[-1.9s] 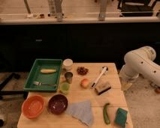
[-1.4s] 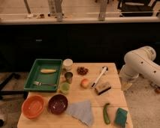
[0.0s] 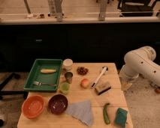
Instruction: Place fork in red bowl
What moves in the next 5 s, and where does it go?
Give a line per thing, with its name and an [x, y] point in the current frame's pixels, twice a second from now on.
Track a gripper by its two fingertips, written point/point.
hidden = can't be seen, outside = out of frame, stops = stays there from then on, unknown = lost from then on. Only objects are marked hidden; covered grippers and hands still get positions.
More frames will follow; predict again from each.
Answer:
robot's right gripper: [123, 90]/[119, 76] [123, 91]/[119, 76] [117, 90]/[114, 75] [111, 89]/[109, 73] [105, 87]/[103, 73] [99, 87]/[98, 73] [95, 88]/[95, 74] [94, 88]/[94, 74] [86, 89]/[87, 74] [73, 90]/[75, 76] [66, 90]/[68, 76]

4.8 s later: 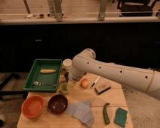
robot's right gripper: [69, 90]/[71, 76] [61, 90]/[63, 77] [61, 90]/[63, 77] [58, 92]/[60, 78] [48, 92]/[50, 79] [42, 90]/[44, 77] [39, 89]/[43, 77] [36, 88]/[40, 76] [35, 83]/[39, 72] [38, 85]/[42, 74] [40, 85]/[44, 74]

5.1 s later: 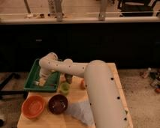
metal fork: [44, 84] [44, 84] [44, 84] [44, 84] [44, 84] [44, 84] [42, 83] [40, 82] [39, 81] [38, 82] [38, 84]
robot's right gripper: [40, 85]/[44, 75] [41, 87]/[45, 76] [42, 88]/[46, 78] [43, 88]/[46, 79] [44, 84]/[44, 83] [44, 84]/[44, 83] [42, 83]/[42, 82] [40, 82]/[41, 81] [39, 80]/[39, 79] [38, 81]/[38, 80] [37, 83]/[37, 82]

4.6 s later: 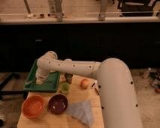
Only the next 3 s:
metal fork: [38, 82] [38, 85] [38, 87] [38, 89] [38, 95] [36, 100] [33, 105]
robot's right gripper: [38, 81]/[38, 81] [37, 84]/[37, 83] [37, 86]/[37, 85] [37, 88]/[37, 87] [38, 94]/[38, 93] [36, 100]/[36, 99] [31, 105]/[31, 104]

